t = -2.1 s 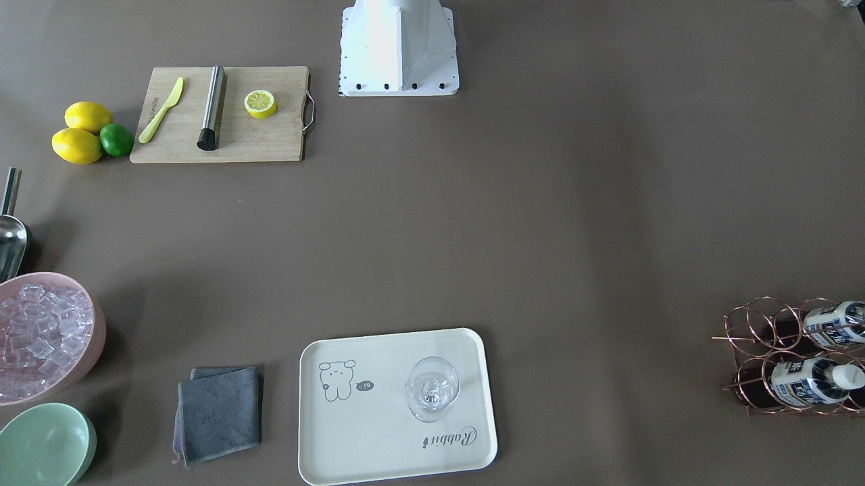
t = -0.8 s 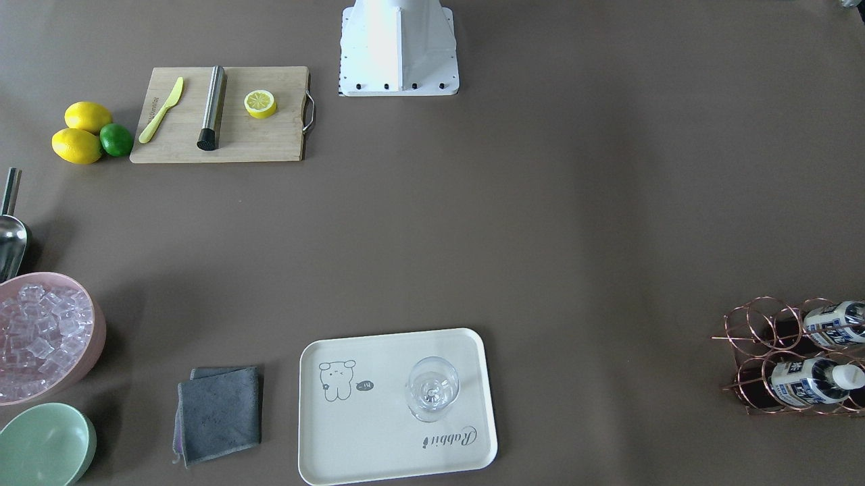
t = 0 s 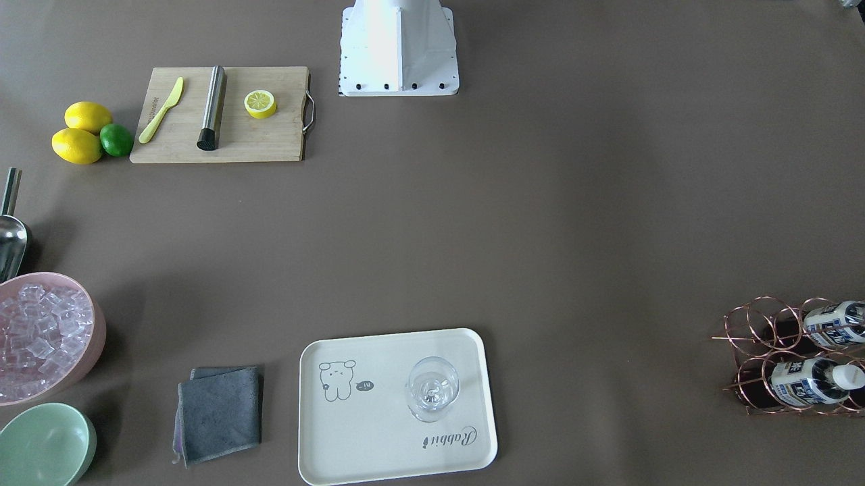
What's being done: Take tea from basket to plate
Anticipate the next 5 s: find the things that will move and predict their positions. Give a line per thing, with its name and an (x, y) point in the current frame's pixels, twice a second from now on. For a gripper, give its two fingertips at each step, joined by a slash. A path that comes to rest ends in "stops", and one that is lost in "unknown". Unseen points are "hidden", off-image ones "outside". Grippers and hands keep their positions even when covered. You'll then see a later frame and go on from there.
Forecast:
copper wire basket: (807, 355) (807, 355) (807, 355) (807, 355) (807, 355) (807, 355) (807, 355) (807, 355) (807, 350) (808, 344) (801, 316)
tea bottle with white cap: (800, 382) (800, 382) (800, 382) (800, 382) (800, 382) (800, 382) (800, 382) (800, 382) (802, 380) (805, 377) (798, 353)
tea bottle with white cap: (824, 327) (824, 327) (824, 327) (824, 327) (824, 327) (824, 327) (824, 327) (824, 327) (824, 321) (824, 314) (818, 285)

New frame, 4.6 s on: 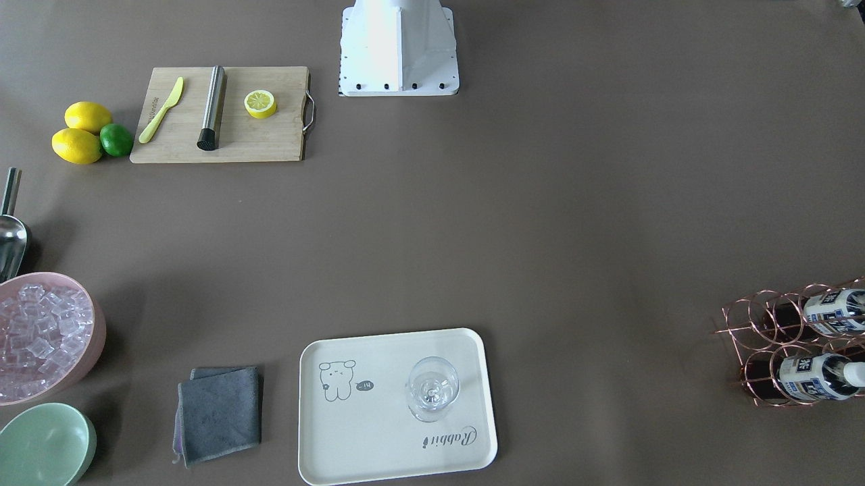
copper wire basket: (808, 343) (800, 312) (793, 281) (757, 272) (681, 261) (587, 235) (499, 211) (459, 199) (427, 190) (418, 189) (410, 188)
tea bottle with white cap: (806, 377) (797, 350) (788, 323) (738, 316) (649, 302) (551, 271) (458, 241) (415, 226) (379, 213) (370, 212) (361, 210)
tea bottle with white cap: (824, 313) (817, 282) (810, 251) (756, 241) (669, 230) (583, 205) (501, 181) (461, 170) (428, 162) (418, 161) (408, 161)
tea bottle with white cap: hidden hidden (861, 283) (832, 283) (758, 273) (660, 252) (568, 232) (522, 222) (484, 213) (475, 211) (465, 209)
left gripper: outside outside outside outside outside outside outside outside (54, 261)/(117, 206) (135, 255)/(193, 199) (217, 249)/(269, 193)
right gripper: outside outside outside (864, 193)/(852, 173) (800, 186)/(789, 164) (677, 171)/(669, 146) (560, 157)/(555, 130) (501, 144)/(497, 119) (453, 133)/(450, 110) (439, 131)/(437, 109) (426, 130)/(424, 108)

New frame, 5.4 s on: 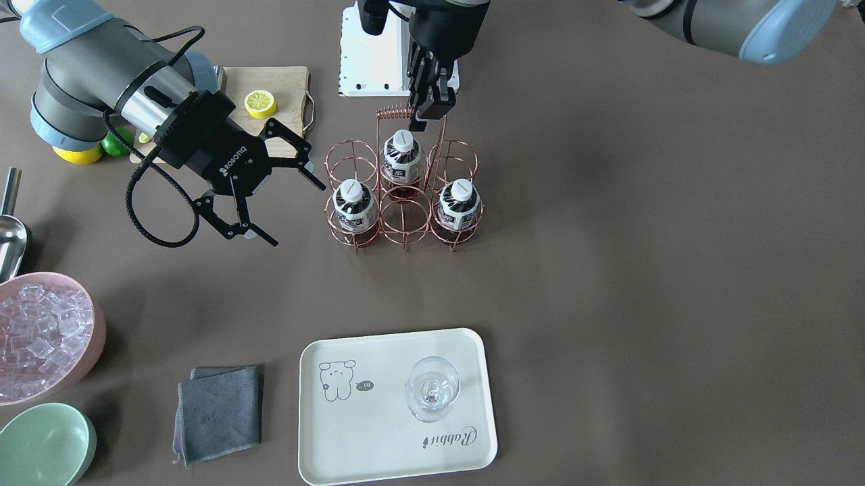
copper wire basket: (404, 188) (404, 188) (404, 188) (404, 188) (403, 188) (402, 190) (398, 192) (392, 195) (419, 201) (457, 208) (501, 217)
tea bottle with white cap: (354, 209) (354, 209) (354, 209) (354, 209) (352, 209) (346, 209) (326, 211) (297, 214) (304, 267) (322, 336) (338, 400)
tea bottle with white cap: (401, 161) (401, 161) (401, 161) (401, 161) (401, 162) (399, 164) (396, 167) (392, 171) (421, 175) (460, 179) (505, 185)
tea bottle with white cap: (458, 208) (458, 208) (458, 208) (458, 208) (458, 208) (457, 209) (453, 213) (447, 219) (480, 225) (525, 231) (575, 239)
left gripper: (276, 244)/(324, 188) (300, 227)/(347, 175) (323, 212)/(367, 163) (329, 208)/(369, 164) (333, 205)/(365, 170) (333, 202)/(355, 179) (308, 203)/(330, 182) (269, 206)/(297, 182) (275, 263)/(304, 238) (295, 336)/(323, 311) (314, 404)/(341, 378)
right gripper: (416, 128)/(415, 107) (416, 128)/(415, 107) (416, 128)/(415, 107) (416, 128)/(415, 107) (416, 128)/(415, 106) (416, 128)/(415, 106) (416, 127)/(414, 105) (415, 126)/(414, 104) (458, 129)/(456, 106) (515, 134)/(512, 109) (579, 142)/(575, 115)

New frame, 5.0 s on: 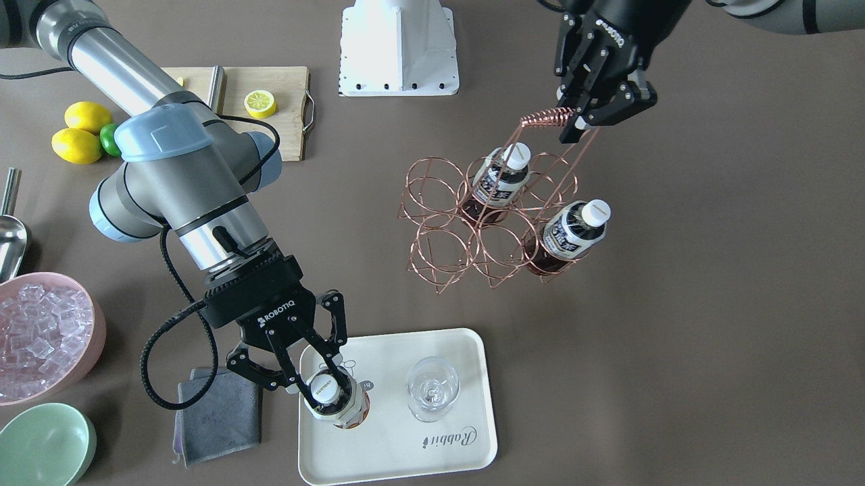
copper wire basket: (492, 215) (603, 241) (689, 269) (735, 302) (782, 335) (809, 356) (811, 358) (811, 356) (809, 348) (806, 343) (804, 350)
tea bottle with white cap: (496, 182) (605, 210) (693, 240) (746, 272) (799, 305) (830, 324) (833, 326) (833, 325) (830, 318) (826, 314) (822, 321)
tea bottle with white cap: (566, 236) (678, 268) (762, 300) (801, 332) (840, 364) (863, 384) (864, 385) (864, 383) (863, 375) (862, 370) (861, 378)
left gripper: (314, 404)/(341, 378) (319, 404)/(346, 380) (314, 403)/(348, 376) (290, 400)/(342, 364) (267, 398)/(336, 352) (176, 374)/(260, 334) (66, 342)/(158, 319) outside outside outside outside
right gripper: (568, 139)/(564, 112) (709, 178)/(704, 148) (795, 201)/(789, 170) outside outside outside outside outside outside outside outside

